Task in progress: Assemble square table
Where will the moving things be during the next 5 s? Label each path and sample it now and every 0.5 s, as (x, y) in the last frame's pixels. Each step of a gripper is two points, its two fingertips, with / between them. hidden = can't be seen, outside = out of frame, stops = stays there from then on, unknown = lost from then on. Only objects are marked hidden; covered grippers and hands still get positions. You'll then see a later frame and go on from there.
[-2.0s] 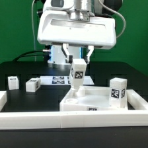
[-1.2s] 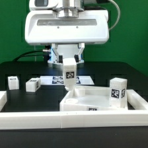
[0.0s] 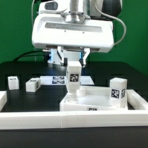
white table leg: (74, 77) (70, 79) (66, 81) (72, 80) (73, 81) (71, 83) (72, 85) (72, 88) stops
gripper: (67, 66)/(79, 66) (64, 67)/(76, 68) (60, 69)/(72, 70) (66, 68)/(78, 68) (64, 70)/(76, 70) (64, 71)/(77, 71) (65, 74)/(77, 74) (66, 77)/(77, 77) (62, 78)/(81, 79) (59, 78)/(85, 79) (56, 74)/(82, 75)

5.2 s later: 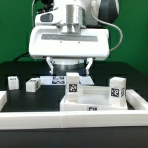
white table leg: (73, 88) (73, 88) (73, 88) (73, 88) (75, 88) (78, 88) (81, 88) (82, 88) stops
white square tabletop: (95, 99) (95, 99) (95, 99) (95, 99) (96, 99) (99, 98) (102, 98) stops
white table leg: (117, 92) (117, 92) (117, 92) (117, 92) (120, 92) (124, 90) (127, 89) stops
gripper: (56, 75)/(82, 76) (63, 82)/(89, 79) (59, 84)/(85, 81) (59, 83)/(85, 80) (63, 82)/(78, 81) (66, 82)/(77, 81) (74, 82)/(83, 82) (77, 81)/(86, 82) (73, 83)/(97, 82) (71, 84)/(98, 82) (73, 85)/(96, 83)

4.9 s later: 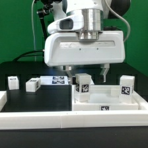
white table leg: (83, 88) (83, 88) (83, 88) (84, 89) (84, 88) (85, 89) (85, 89) (85, 89) (85, 89) (85, 89) (86, 90)
white table leg: (126, 90) (126, 90) (127, 89) (129, 89) stops
gripper: (74, 85)/(99, 83) (75, 84)/(91, 83) (77, 84)/(89, 83) (77, 84)/(88, 84) (79, 82)/(86, 83) (79, 83)/(86, 84) (74, 83)/(95, 83) (73, 84)/(99, 84) (72, 84)/(98, 83) (73, 85)/(97, 83) (79, 85)/(90, 84)

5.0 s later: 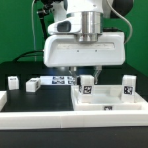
white table leg: (86, 90) (84, 89) (84, 89) (83, 89) (83, 89) (83, 89) (83, 89) (82, 89) (83, 89) stops
white table leg: (129, 89) (129, 89) (128, 88) (126, 89) (126, 89) (126, 89) (126, 89) (126, 89) (127, 88) stops
gripper: (79, 85)/(90, 84) (80, 85)/(91, 85) (83, 84)/(90, 85) (84, 84)/(90, 85) (77, 84)/(98, 85) (72, 85)/(98, 85) (71, 85)/(95, 84) (76, 85)/(87, 84) (77, 84)/(89, 84) (80, 84)/(89, 85) (81, 84)/(88, 85)

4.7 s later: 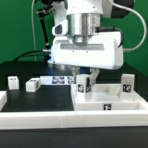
white table leg: (84, 88) (84, 88) (84, 88) (84, 88) (84, 88) (84, 88) (85, 88) (79, 88) (73, 88) (74, 89) (75, 89)
white square tabletop: (102, 96) (102, 96) (102, 96) (102, 96) (102, 96) (102, 96) (102, 96) (100, 97) (96, 97) stops
white table leg: (127, 88) (127, 88) (127, 88) (127, 88) (127, 88) (127, 88) (127, 88) (123, 89) (118, 91) (119, 91) (120, 91)
gripper: (80, 84)/(89, 85) (82, 84)/(88, 85) (75, 83)/(96, 86) (74, 84)/(99, 84) (73, 85)/(97, 83) (77, 85)/(92, 84) (79, 85)/(90, 84) (76, 84)/(87, 85) (69, 83)/(78, 85) (72, 79)/(91, 82) (78, 77)/(99, 81)

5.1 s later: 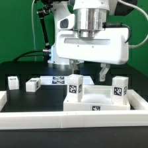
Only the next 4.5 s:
white table leg: (75, 89) (75, 89) (75, 89) (75, 89) (75, 89) (75, 89) (75, 89) (78, 89) (80, 90) (79, 91)
white square tabletop: (97, 98) (97, 98) (97, 98) (97, 98) (97, 98) (97, 98) (97, 98) (99, 98) (101, 98) (99, 98)
white table leg: (120, 91) (120, 91) (120, 91) (120, 91) (120, 91) (120, 91) (120, 91) (123, 90) (125, 90) (124, 90)
gripper: (78, 77)/(99, 80) (81, 76)/(94, 78) (81, 77)/(90, 79) (85, 81)/(91, 84) (86, 81)/(89, 85) (89, 83)/(91, 88) (93, 88)/(96, 94) (93, 90)/(95, 94) (89, 92)/(90, 92) (87, 92)/(87, 92)

